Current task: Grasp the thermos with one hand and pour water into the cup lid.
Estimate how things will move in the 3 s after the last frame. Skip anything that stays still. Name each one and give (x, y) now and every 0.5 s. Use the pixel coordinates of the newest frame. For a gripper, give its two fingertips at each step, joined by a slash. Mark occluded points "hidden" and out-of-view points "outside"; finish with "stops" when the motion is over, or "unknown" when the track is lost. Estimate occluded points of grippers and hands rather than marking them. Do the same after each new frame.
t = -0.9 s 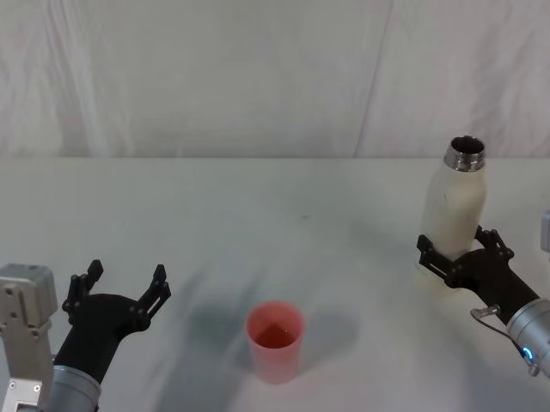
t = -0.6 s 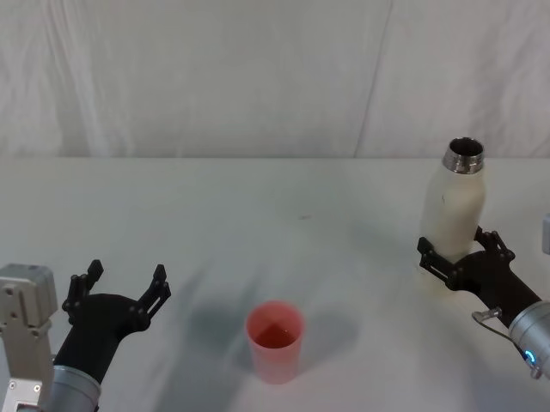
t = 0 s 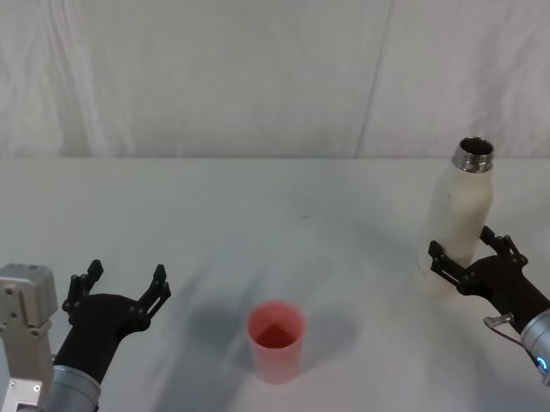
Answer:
robot's right gripper: (426, 240)/(473, 227) (433, 246)/(482, 233) (443, 256)/(493, 241) (431, 264)/(482, 246) (406, 274)/(455, 254) (393, 263)/(441, 243) (394, 264)/(443, 244)

